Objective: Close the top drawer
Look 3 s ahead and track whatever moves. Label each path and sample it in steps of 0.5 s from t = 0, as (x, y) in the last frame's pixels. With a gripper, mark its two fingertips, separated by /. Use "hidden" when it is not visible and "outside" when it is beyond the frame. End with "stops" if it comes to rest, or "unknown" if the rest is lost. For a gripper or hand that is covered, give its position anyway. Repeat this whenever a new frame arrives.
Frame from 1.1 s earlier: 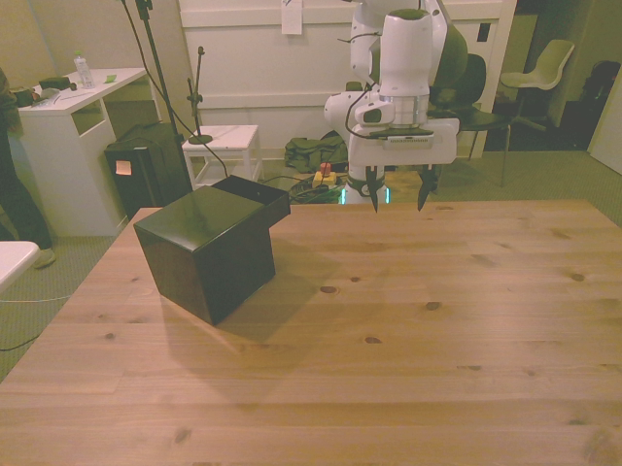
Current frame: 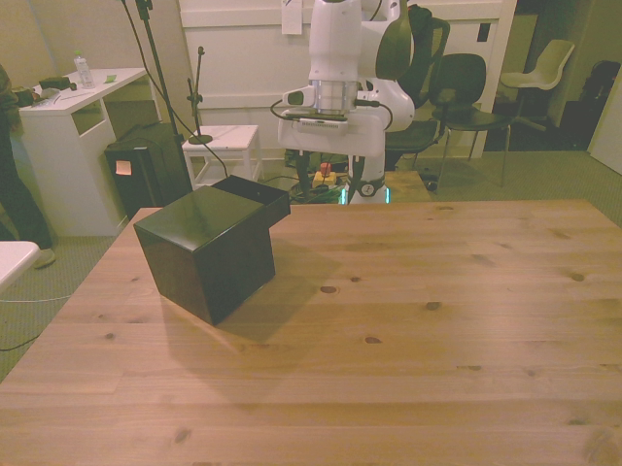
black top drawer: (238, 206) (238, 206) (238, 206) (238, 206) (228, 212) (220, 217) hidden
gripper: (312, 195)/(351, 199) (292, 193)/(330, 199) (292, 196)/(324, 202) (286, 191)/(298, 193) (270, 193)/(271, 193) (251, 197)/(251, 197) (247, 200)/(247, 200)

